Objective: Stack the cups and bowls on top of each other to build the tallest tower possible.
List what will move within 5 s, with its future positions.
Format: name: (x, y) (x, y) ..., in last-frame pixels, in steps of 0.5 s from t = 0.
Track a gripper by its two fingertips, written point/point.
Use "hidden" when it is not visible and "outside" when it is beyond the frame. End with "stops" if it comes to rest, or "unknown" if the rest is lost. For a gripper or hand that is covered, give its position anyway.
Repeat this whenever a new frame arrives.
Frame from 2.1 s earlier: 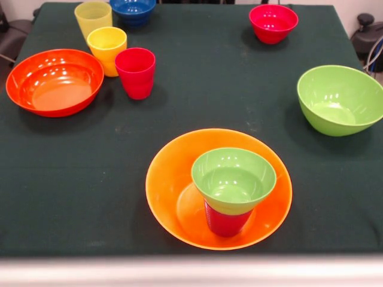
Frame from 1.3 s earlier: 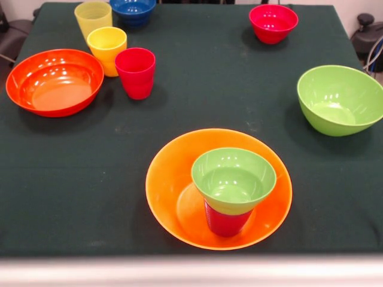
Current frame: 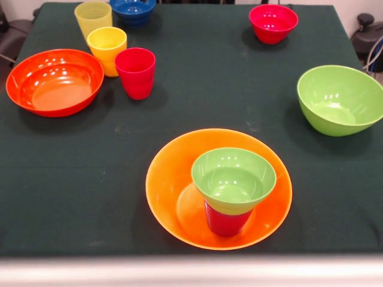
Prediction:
gripper: (169, 3)/(151, 3) (172, 8)/(154, 8) (168, 13)/(150, 13) (163, 23)/(144, 23) (160, 26)/(142, 26) (163, 32)/(144, 32) (160, 42)/(141, 41) (161, 57)/(141, 57) (165, 69)/(145, 69) (168, 69)/(149, 69) (163, 62)/(143, 62)

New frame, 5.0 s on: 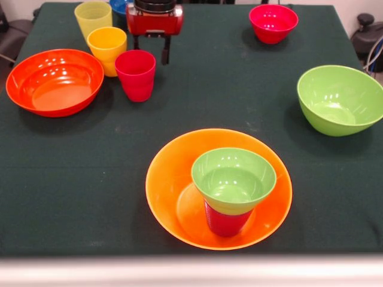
pink-red plastic cup: (136, 75) (135, 75) (135, 75) (135, 75) (135, 75) (135, 75) (135, 75) (135, 75) (135, 75) (137, 75) (147, 70)
gripper: (164, 64)/(144, 64) (154, 41)/(133, 40) (149, 12)/(126, 9) (160, 11)/(136, 8) (175, 21)/(151, 20) (176, 33)/(152, 32) (170, 43)/(146, 41) (168, 58)/(145, 57) (174, 64)/(152, 64) (176, 74)/(155, 75) (174, 80)/(154, 81)

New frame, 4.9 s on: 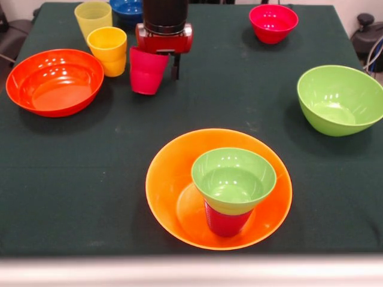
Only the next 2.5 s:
pink-red plastic cup: (148, 70) (135, 68) (138, 61) (141, 33) (141, 10) (148, 11)
gripper: (174, 80)/(154, 81) (153, 78)/(153, 78) (157, 72)/(157, 72) (160, 35)/(160, 35) (163, 16)/(163, 16) (175, 25)/(175, 25)

